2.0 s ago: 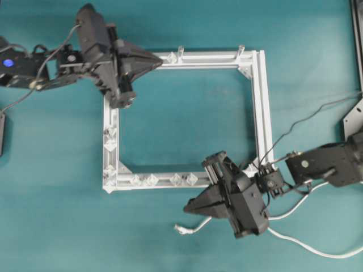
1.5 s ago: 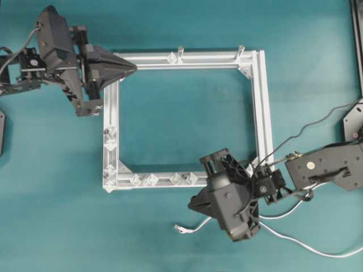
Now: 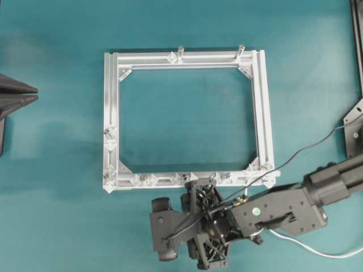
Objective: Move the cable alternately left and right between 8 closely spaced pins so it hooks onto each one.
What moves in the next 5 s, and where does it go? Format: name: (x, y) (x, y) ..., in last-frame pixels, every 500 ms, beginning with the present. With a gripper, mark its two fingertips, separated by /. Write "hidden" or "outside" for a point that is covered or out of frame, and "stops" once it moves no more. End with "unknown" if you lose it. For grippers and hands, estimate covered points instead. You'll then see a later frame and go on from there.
white cable: (283, 217) (283, 217) (283, 217) (283, 217) (291, 219) (299, 220) (306, 222) (310, 221) (310, 219) (308, 216) (306, 214)
robot's right gripper: (181, 246)/(181, 213) (179, 245)/(182, 213) (177, 245)/(180, 215) (177, 234)/(177, 227) (187, 229)/(189, 222) (208, 231)/(214, 225) (234, 215)/(241, 213) (240, 188)/(248, 187) (239, 176)/(246, 175) (239, 176)/(246, 175) (239, 154)/(246, 153)

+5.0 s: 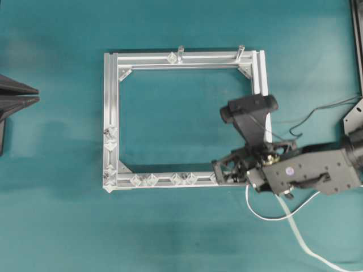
white cable: (306, 214) (299, 213) (292, 212) (289, 211) (291, 214) (293, 217) (292, 218) (292, 217) (290, 217) (284, 213) (278, 208)
robot's right gripper: (239, 153)/(246, 153) (234, 133)/(241, 132) (211, 129)/(218, 129) (198, 131)/(205, 130) (197, 152)/(204, 151) (198, 169)/(205, 168) (198, 174)/(205, 174) (198, 175)/(205, 174) (199, 186)/(206, 185) (193, 207)/(200, 206) (179, 205)/(187, 204)

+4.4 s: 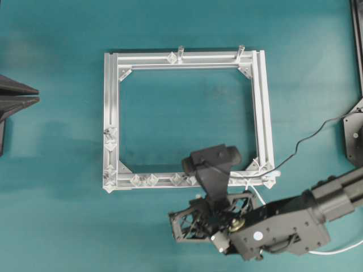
white cable: (285, 214) (280, 209) (275, 206) (274, 205) (276, 204) (275, 203) (273, 201) (271, 199) (267, 197) (262, 196) (260, 197)
robot's right gripper: (194, 203)/(202, 202) (187, 207)/(194, 206) (156, 204)/(164, 202) (155, 191)/(163, 189) (156, 175)/(163, 174) (154, 172)/(161, 171) (154, 168)/(161, 167) (152, 141)/(159, 140) (145, 133)/(152, 132) (125, 135)/(132, 134) (119, 141)/(126, 139)

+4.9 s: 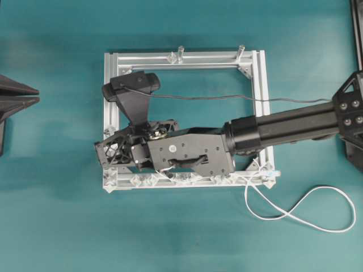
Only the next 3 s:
white cable: (260, 196) (261, 198) (262, 200) (261, 200) (256, 200) (250, 198) (244, 197)
robot's right gripper: (120, 136)/(128, 135) (118, 163)/(125, 162) (117, 170)/(124, 168) (117, 170)/(124, 168) (117, 194)/(124, 192) (112, 202)/(119, 200) (86, 199)/(93, 196)

